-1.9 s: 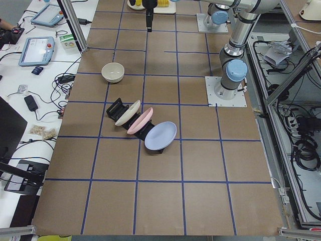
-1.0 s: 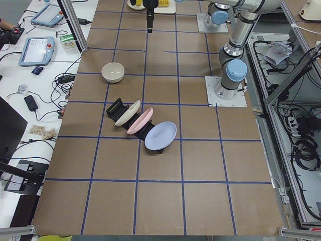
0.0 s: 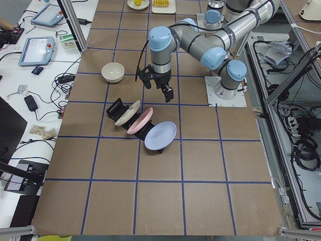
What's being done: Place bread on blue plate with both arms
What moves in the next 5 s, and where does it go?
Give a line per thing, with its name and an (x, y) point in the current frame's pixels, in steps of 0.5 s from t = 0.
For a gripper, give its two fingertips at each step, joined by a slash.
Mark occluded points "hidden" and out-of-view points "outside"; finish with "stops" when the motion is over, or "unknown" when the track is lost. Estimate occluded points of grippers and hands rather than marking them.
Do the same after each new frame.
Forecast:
blue plate: (160, 136) (160, 136) (158, 136) (157, 136) (157, 136) (158, 136) (157, 136) (156, 135) (156, 132) (160, 119) (165, 98)
yellow ridged bread: (160, 3) (160, 3) (160, 3) (160, 3) (161, 3) (161, 3) hidden hidden hidden hidden (153, 1)
robot's left gripper: (167, 101)/(159, 89) (177, 136)/(166, 124) (180, 144)/(168, 134) (176, 145)/(164, 135) (173, 149)/(161, 140) (171, 148)/(164, 142) (166, 145)/(166, 144) (165, 144)/(164, 143) (166, 139)/(166, 139) (170, 131)/(170, 131) (176, 108)/(176, 108)
robot's right gripper: outside outside outside (156, 4)/outside (158, 7)/(159, 1) (160, 8)/(161, 3) (160, 5)/(161, 3) (157, 0)/outside (153, 0)/outside (152, 1)/(152, 1) (153, 3)/(153, 2)

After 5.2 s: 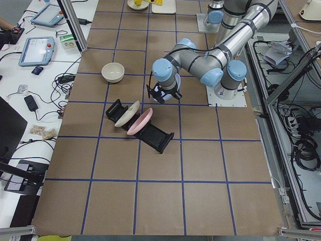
blue plate: (167, 88) (159, 71) (152, 53) (149, 46) (151, 47) stops
yellow ridged bread: (153, 1) (153, 1) (153, 1) (153, 2) (152, 7) (151, 18) (150, 30) (151, 40) (151, 45) stops
robot's left gripper: (174, 95)/(174, 95) (161, 68)/(161, 68) (149, 54)/(149, 54) (153, 53)/(153, 53) (155, 57)/(154, 54) (149, 56)/(146, 46) (148, 48)/(148, 38) (152, 37)/(153, 27) stops
robot's right gripper: (153, 3)/(153, 3) (153, 4)/(153, 3) (152, 4)/(153, 3) (152, 4)/(153, 4) (152, 9)/(152, 8) (151, 19)/(151, 18) (150, 31)/(150, 30) (151, 43)/(151, 42) (151, 48)/(151, 47) (151, 50)/(151, 45) (149, 43)/(149, 38)

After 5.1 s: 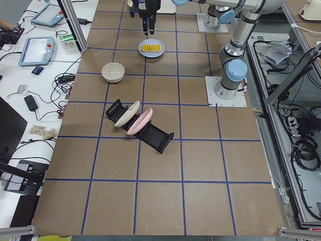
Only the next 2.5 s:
robot's left gripper: (152, 35)/(153, 25) (152, 35)/(153, 25) (152, 35)/(153, 25) (153, 39)/(154, 29) (153, 42)/(154, 32) (153, 42)/(154, 32)
robot's right gripper: (148, 40)/(148, 34) (147, 11)/(148, 5) outside outside stops

